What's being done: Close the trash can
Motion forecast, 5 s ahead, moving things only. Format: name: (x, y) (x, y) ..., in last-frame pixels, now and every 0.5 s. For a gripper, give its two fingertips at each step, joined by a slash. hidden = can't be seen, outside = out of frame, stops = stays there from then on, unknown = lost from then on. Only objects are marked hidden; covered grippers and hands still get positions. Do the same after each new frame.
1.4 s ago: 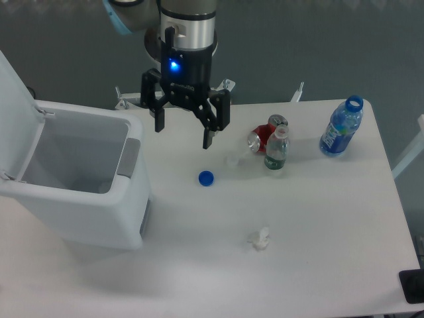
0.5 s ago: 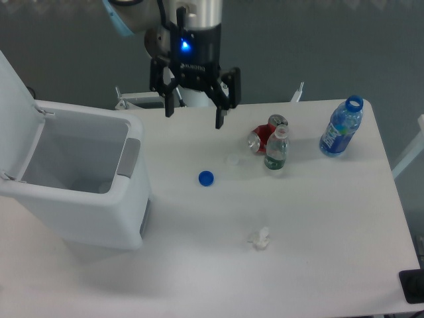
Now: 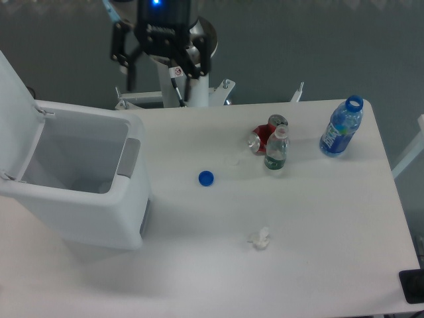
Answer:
white trash can lid: (12, 118) (12, 118) (12, 118) (12, 118) (12, 118) (12, 118) (12, 118) (12, 118) (13, 117) (16, 116) (26, 123)
gripper: (181, 97)/(129, 88) (127, 86)/(71, 69) (70, 67)/(13, 44) (16, 48)/outside outside outside outside outside outside outside (2, 104)/outside

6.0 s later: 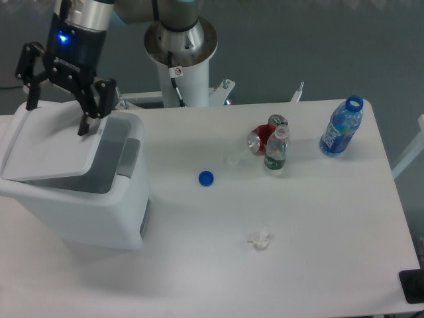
white trash can lid: (54, 140) (58, 143) (60, 145) (61, 148) stops
gripper: (81, 134)/(34, 111) (98, 145)/(50, 123) (103, 150)/(56, 128) (112, 158)/(66, 137) (114, 163)/(69, 143) (115, 164)/(69, 143) (114, 164)/(69, 143) (115, 164)/(70, 143) (115, 164)/(70, 143) (114, 163)/(69, 142) (124, 151)/(76, 131)

